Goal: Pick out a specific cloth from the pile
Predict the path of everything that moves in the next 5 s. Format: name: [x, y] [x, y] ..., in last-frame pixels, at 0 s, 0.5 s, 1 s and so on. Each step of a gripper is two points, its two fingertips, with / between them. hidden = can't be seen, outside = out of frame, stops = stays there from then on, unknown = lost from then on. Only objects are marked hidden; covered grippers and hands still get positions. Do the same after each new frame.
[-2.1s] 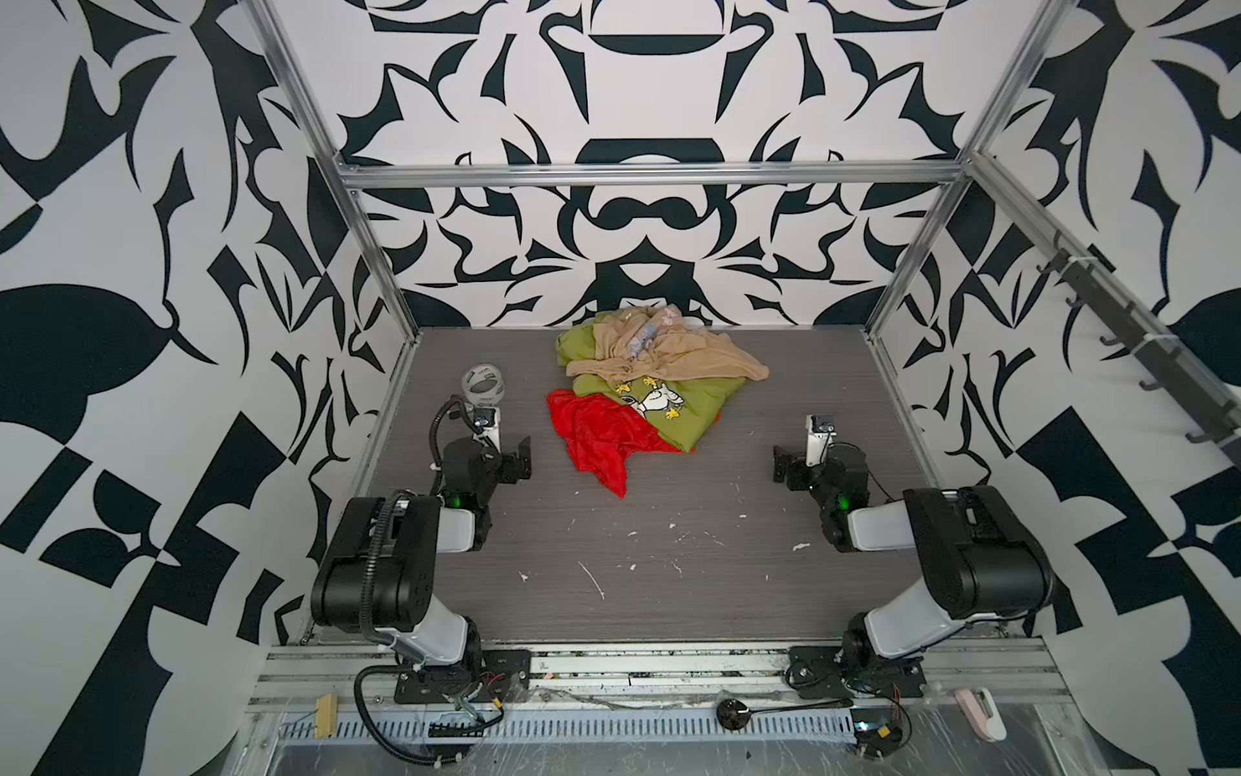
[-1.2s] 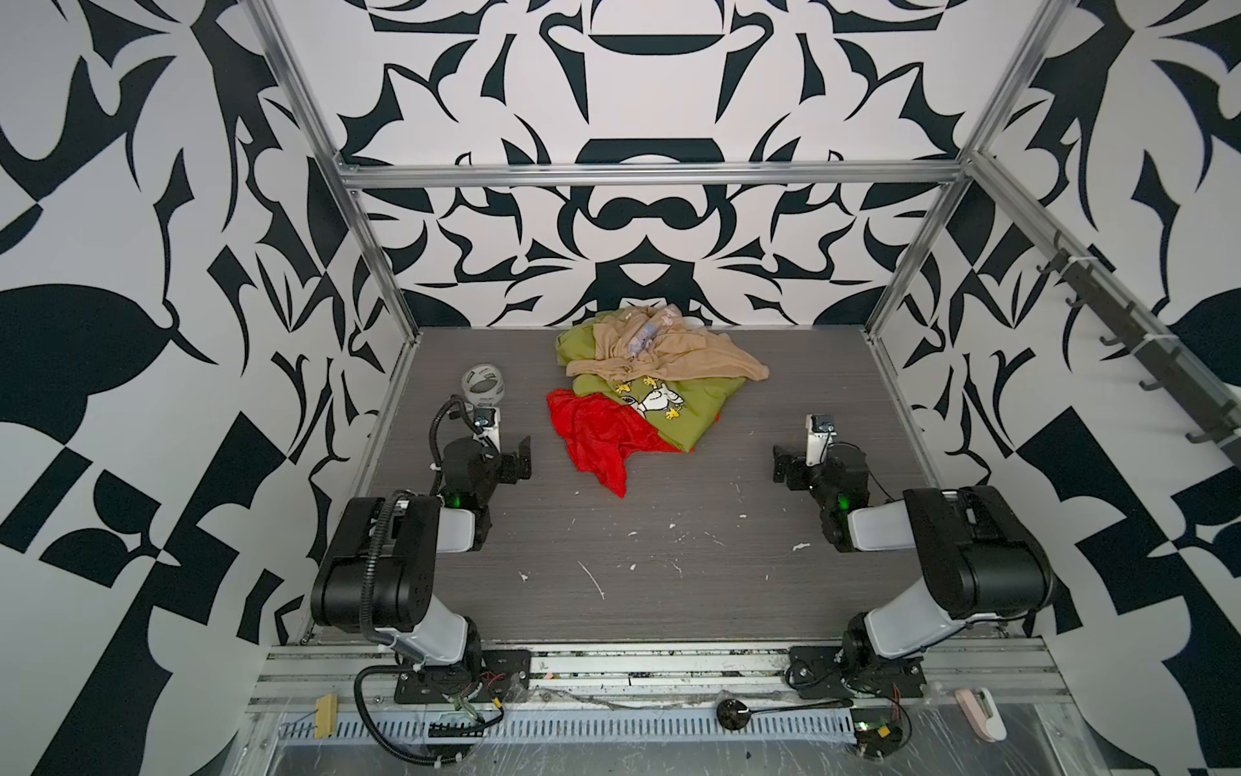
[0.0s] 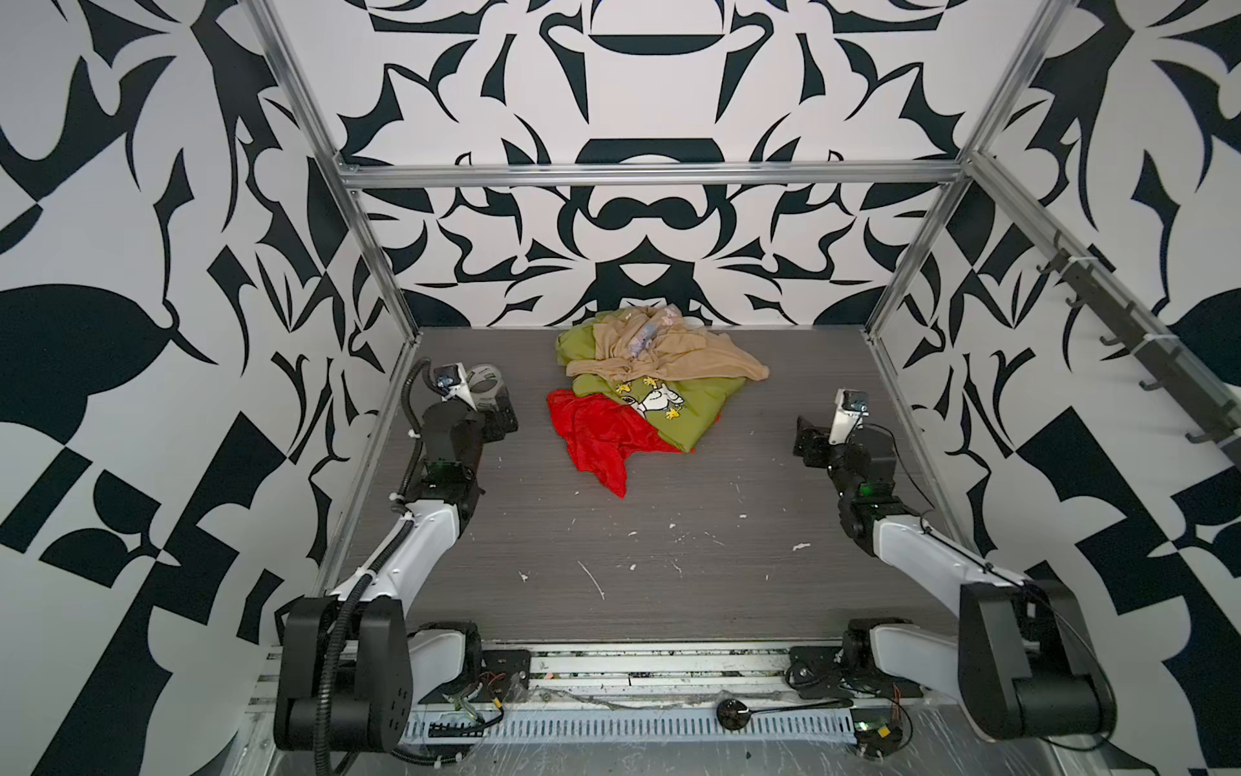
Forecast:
robot's left gripper: [455, 400]/[505, 390] [506, 419]/[544, 406] [528, 429]/[554, 417] [536, 433]/[559, 422] [544, 421]/[561, 412] [551, 420]/[562, 414] [556, 418]/[561, 415] [557, 415]/[558, 415] [556, 406]/[557, 406] [567, 391]/[568, 390] [579, 369]/[580, 368]
robot's right gripper: [801, 419]/[844, 424] [754, 431]/[791, 435] [675, 448]/[708, 434] [656, 454]/[685, 437] [652, 454]/[683, 436] [653, 455]/[686, 436] [656, 446]/[691, 427] [661, 440]/[697, 422] [663, 439]/[700, 422] [664, 434]/[702, 418] [661, 416]/[700, 401]

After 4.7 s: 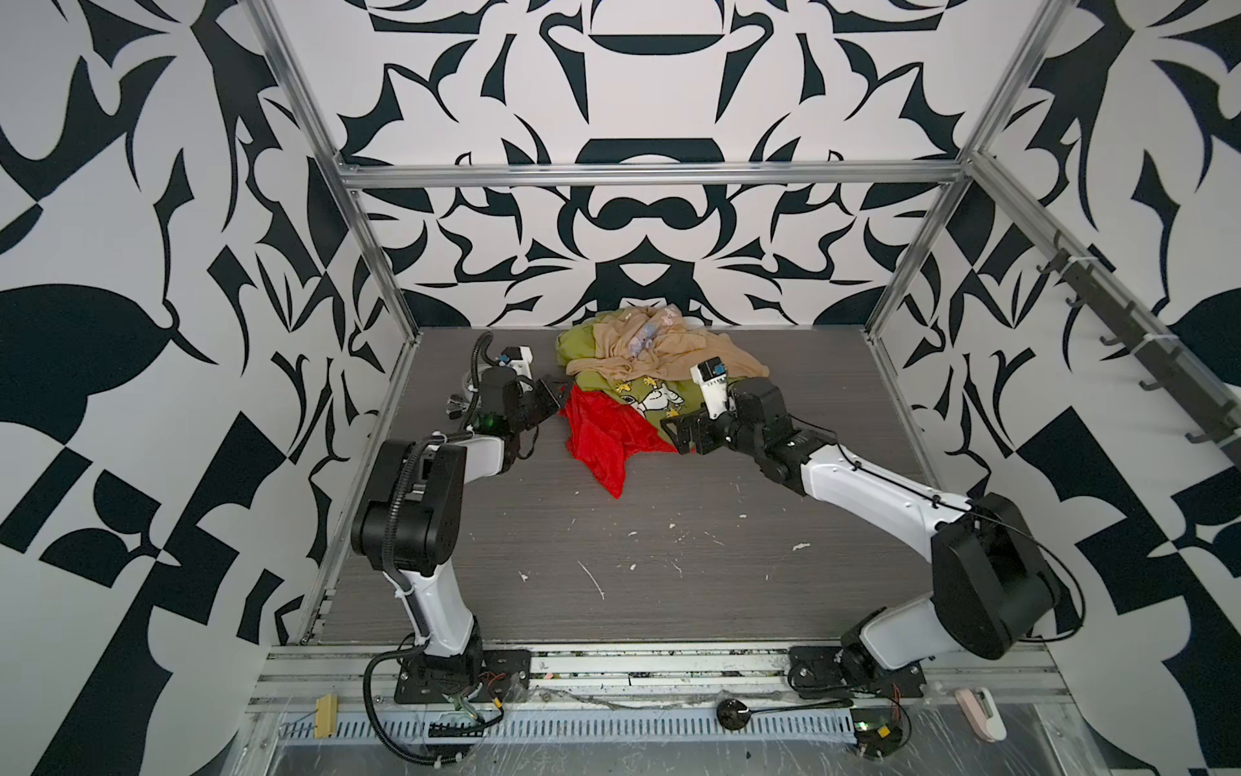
red cloth: [609, 435] [610, 430] [611, 424] [611, 411] [611, 394] [612, 383] stops
robot's left gripper: [571, 382]/[572, 381] [584, 367]/[585, 367] [592, 356]/[592, 356] [597, 338]/[597, 338] [602, 311]/[603, 311] [605, 297]/[605, 297] [602, 288]/[602, 288] [610, 288]/[610, 289] [618, 263]/[618, 263] [618, 258]/[618, 258] [617, 268]/[616, 269]
robot's right gripper: [662, 423]/[701, 407] [662, 415]/[699, 401] [661, 412]/[698, 398] [662, 409]/[699, 392] [662, 413]/[700, 395] [661, 418]/[698, 398] [659, 422]/[696, 399] [662, 449]/[691, 405] [662, 459]/[684, 409] [677, 441]/[701, 394] [661, 416]/[679, 378]

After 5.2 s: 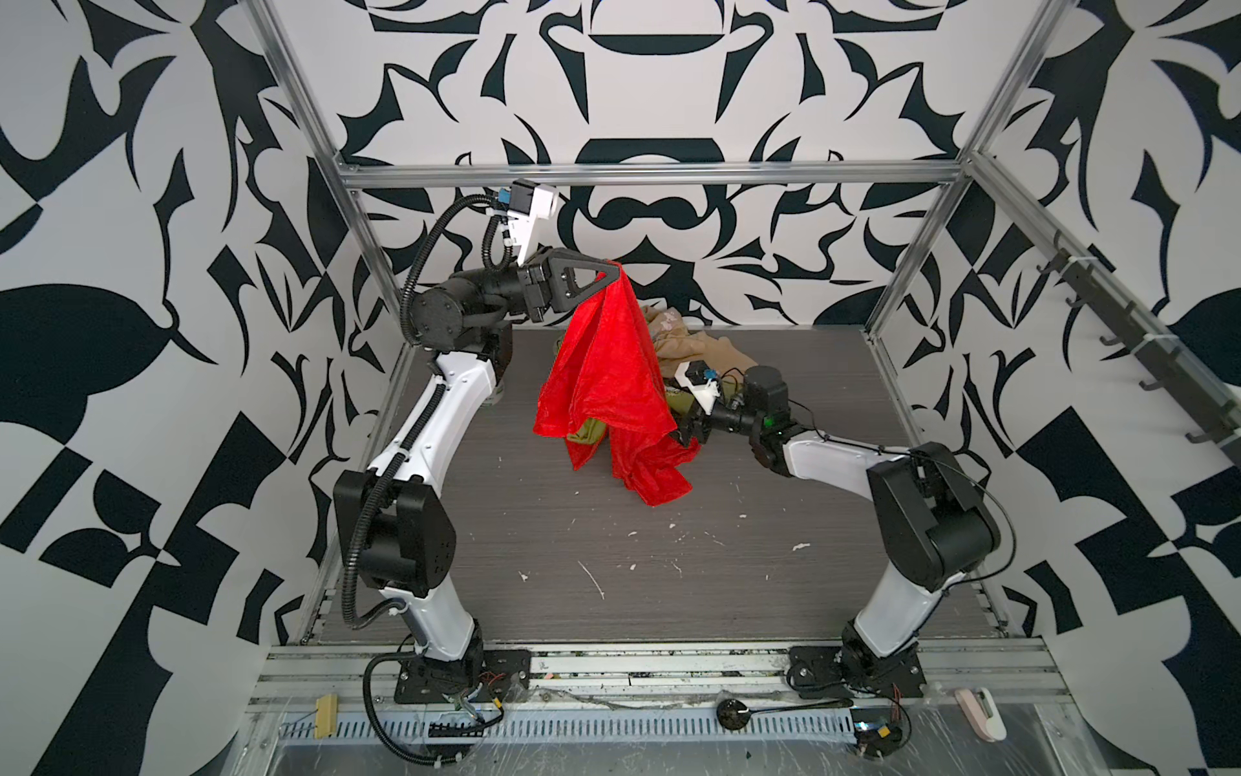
red cloth: [617, 382] [617, 386] [617, 386] [626, 393] [650, 419] [671, 446] [686, 457] [698, 465] [711, 473] stops
robot's left gripper: [617, 270]/[617, 271] [617, 273]/[617, 274] [605, 268]/[605, 268] [580, 268]/[580, 269] [580, 306]/[580, 306] [580, 351]/[580, 351] [591, 402]/[591, 402] [618, 449]/[618, 449] [635, 471]/[635, 471] [636, 483]/[639, 483] [627, 475]/[640, 478]
robot's right gripper: [650, 419]/[667, 383] [633, 417]/[643, 393] [644, 396]/[645, 394] [660, 376]/[662, 374] [683, 379]/[684, 376] [704, 389]/[706, 386] [715, 396]/[716, 393] [723, 396]/[725, 393] [732, 385]/[734, 382] [732, 387]/[734, 385] [737, 398]/[739, 396]

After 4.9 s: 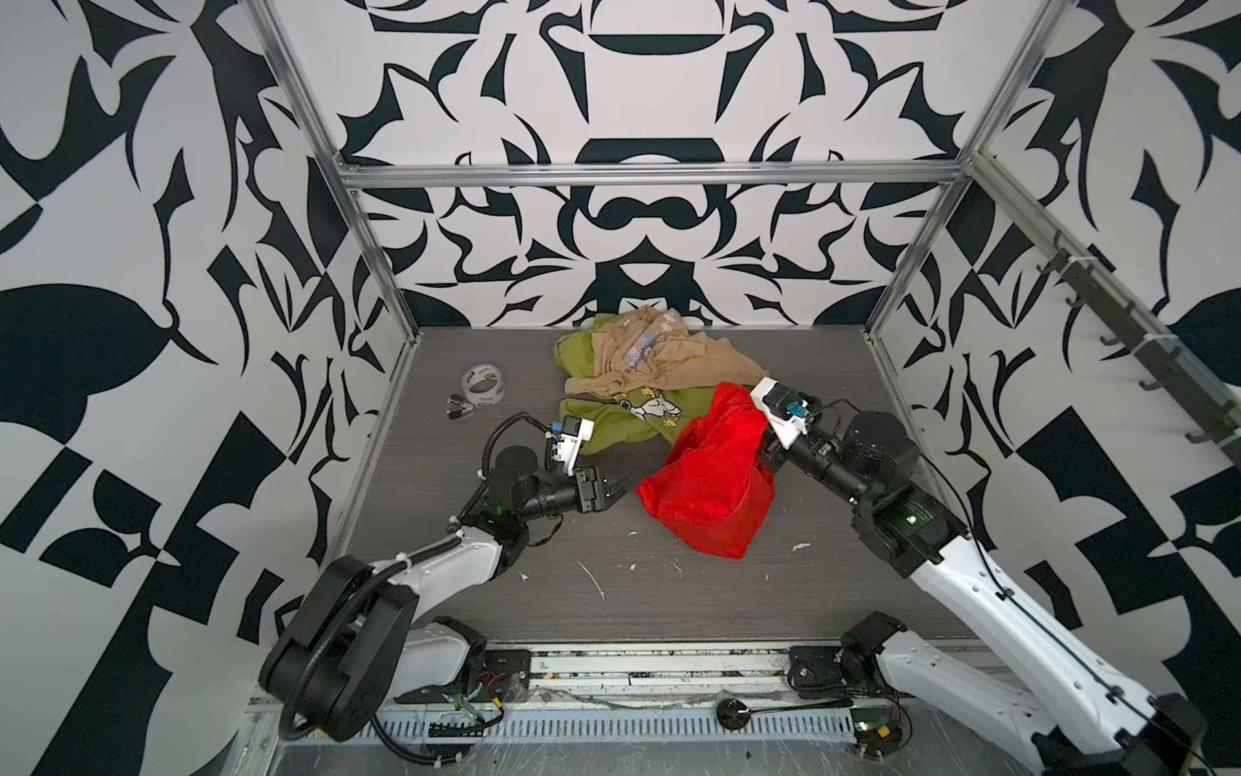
red cloth: [714, 479] [721, 491] [726, 501] [735, 506] [732, 520] [718, 533] [705, 540] [699, 543] [698, 542] [695, 543] [689, 546]
robot's left gripper: [630, 477]/[641, 478] [608, 472]/[633, 481] [604, 474]/[632, 482] [600, 468]/[630, 475] [599, 466]/[629, 473] [593, 456]/[628, 463] [588, 455]/[623, 459] [579, 462]/[616, 458] stops
robot's right gripper: [735, 398]/[737, 396] [740, 403]/[742, 400] [746, 412]/[748, 410] [755, 420]/[757, 418] [747, 435]/[749, 433] [699, 466]/[701, 463] [685, 477]/[687, 475] [676, 487]/[678, 485] [669, 495]/[671, 493] [655, 513]/[657, 510] [637, 535]/[638, 532]

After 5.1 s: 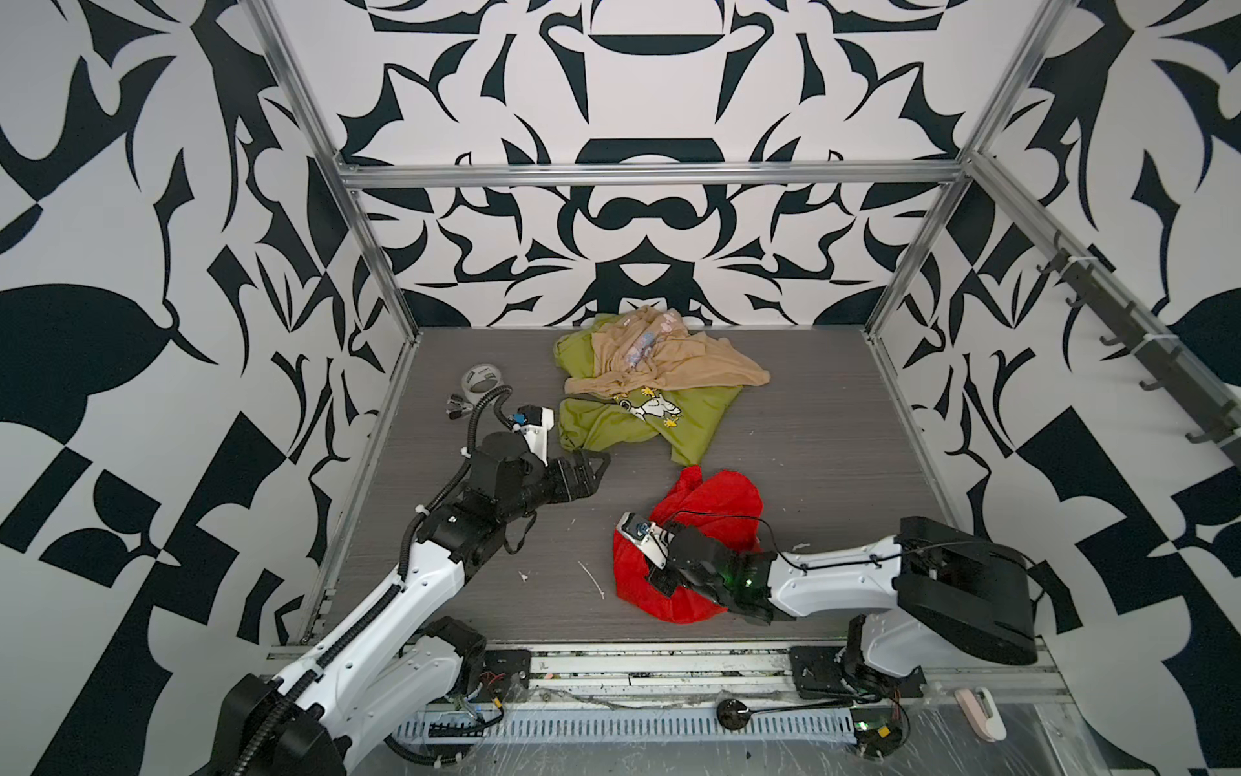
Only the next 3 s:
robot's left gripper: [571, 465]/[609, 459] [566, 461]/[606, 457] [528, 467]/[574, 461] [528, 455]/[575, 456] [490, 455]/[543, 459] [478, 448]/[525, 449] [478, 438]/[525, 439]
robot's right gripper: [633, 542]/[635, 539] [619, 562]/[639, 528] [670, 526]/[706, 480] [677, 565]/[702, 511] [740, 488]/[786, 461] [799, 459]/[851, 462] [778, 444]/[827, 444]

